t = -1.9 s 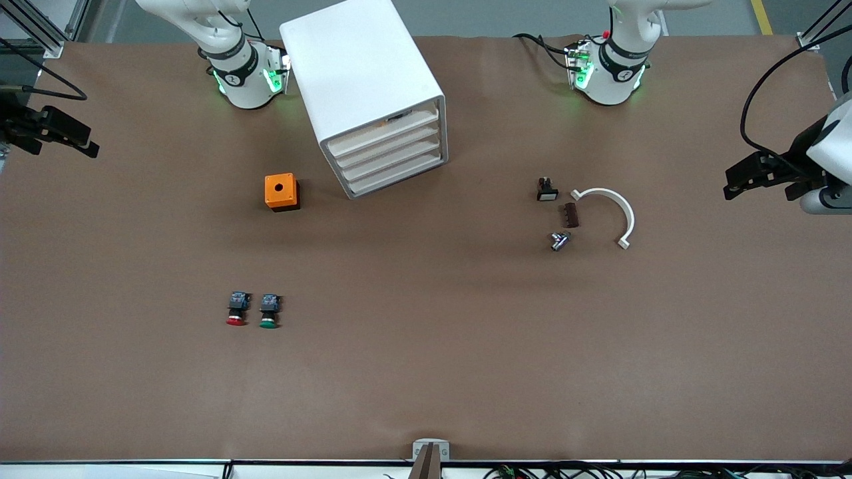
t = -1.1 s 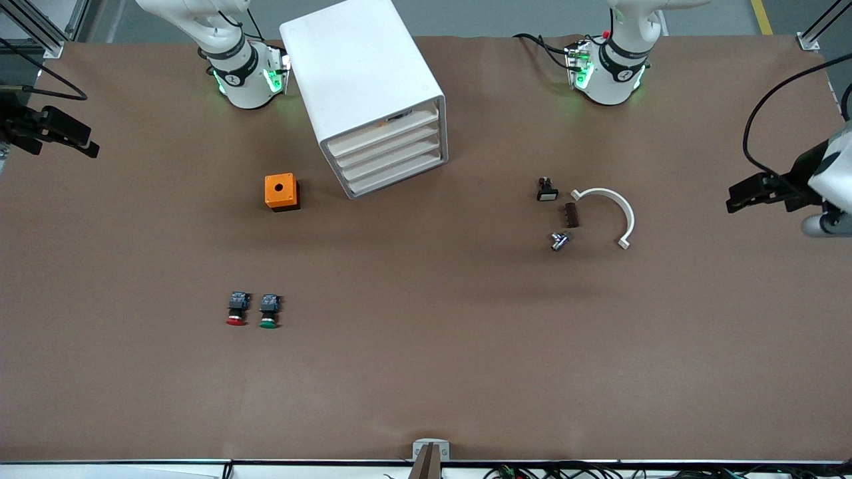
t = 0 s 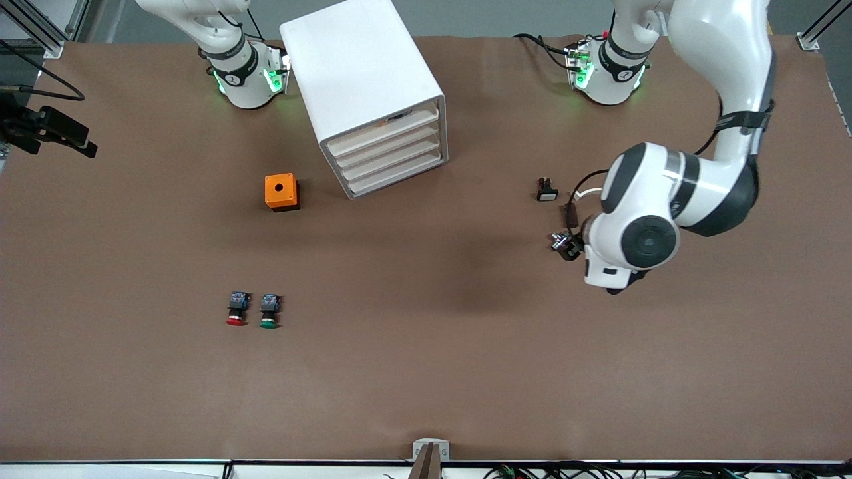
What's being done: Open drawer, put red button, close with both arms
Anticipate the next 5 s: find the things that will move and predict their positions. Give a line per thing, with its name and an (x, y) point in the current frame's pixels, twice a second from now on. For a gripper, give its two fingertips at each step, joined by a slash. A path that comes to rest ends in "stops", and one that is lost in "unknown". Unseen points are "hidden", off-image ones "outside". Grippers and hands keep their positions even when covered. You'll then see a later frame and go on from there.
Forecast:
red push button: (237, 309) (237, 309) (237, 309) (237, 309) (237, 309) (237, 309) (237, 309) (237, 309) (237, 309) (288, 264) (339, 220)
white cabinet drawer: (369, 101) (369, 101) (369, 101) (369, 101) (369, 101) (369, 101) (369, 101) (377, 118) (386, 134) (389, 141) (392, 148)
robot's left gripper: (568, 243)/(601, 217) (513, 216)/(535, 182) (459, 198)/(468, 163) (431, 181)/(431, 157) (421, 155)/(420, 142) (417, 140)/(416, 129) (413, 123)/(413, 119) (417, 127)/(416, 125) (431, 151)/(431, 149) (437, 161)/(437, 160) (439, 180)/(441, 167)
robot's right gripper: (40, 150)/(93, 152) (40, 149)/(93, 152) (54, 166)/(105, 169) (104, 233)/(148, 237) (177, 281)/(213, 289) (208, 295)/(240, 304) (216, 295)/(246, 303) (226, 296)/(247, 302) (234, 295)/(248, 299) (263, 263)/(277, 271) (335, 201)/(348, 213)

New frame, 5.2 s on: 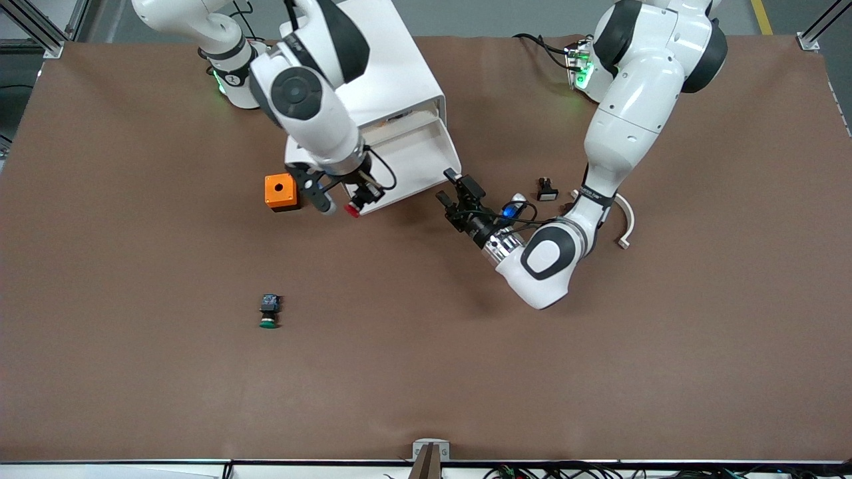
red push button: (361, 201) (390, 178) (391, 176) (393, 175) (394, 173) (394, 173) (394, 173) hidden hidden hidden hidden
white cabinet drawer: (393, 150) (393, 150) (393, 150) (393, 150) (393, 150) (393, 150) (390, 145) (374, 114) (369, 101) stops
robot's left gripper: (438, 191)/(445, 171) (455, 230)/(474, 197) (459, 258)/(480, 225) (454, 264)/(479, 236) (443, 262)/(471, 237) (417, 243)/(448, 221) (394, 215)/(426, 197) (373, 187)/(406, 171) (367, 169)/(399, 153) (368, 172)/(399, 155) (402, 220)/(435, 199)
robot's right gripper: (366, 182)/(377, 195) (397, 164)/(405, 177) (401, 157)/(410, 176) (381, 164)/(400, 198) (279, 201)/(317, 222) (142, 207)/(189, 215) (61, 195)/(114, 198) (48, 193)/(103, 195) (15, 158)/(77, 162) (34, 145)/(89, 152) (32, 154)/(86, 157)

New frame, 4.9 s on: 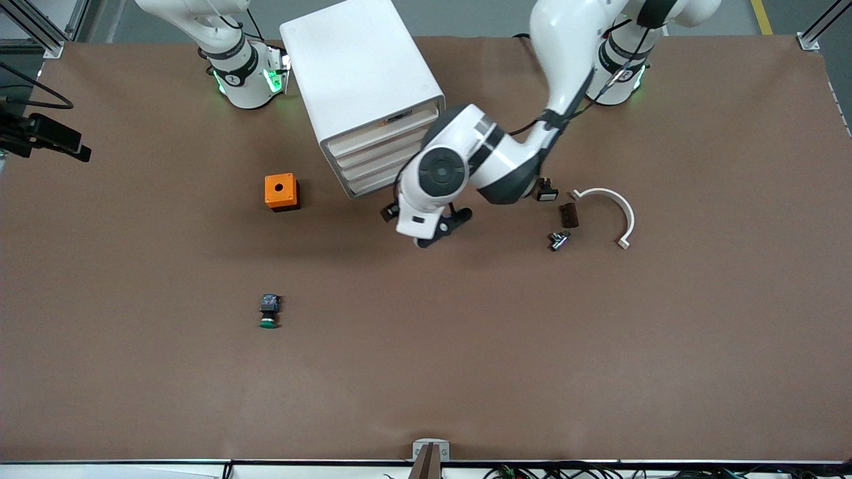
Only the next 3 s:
robot's left gripper: (393, 211)/(426, 191) (535, 232)/(575, 210) (661, 209)/(707, 196) (710, 177)/(757, 171) (732, 172)/(782, 166) (741, 169)/(794, 163) (739, 161)/(792, 155)

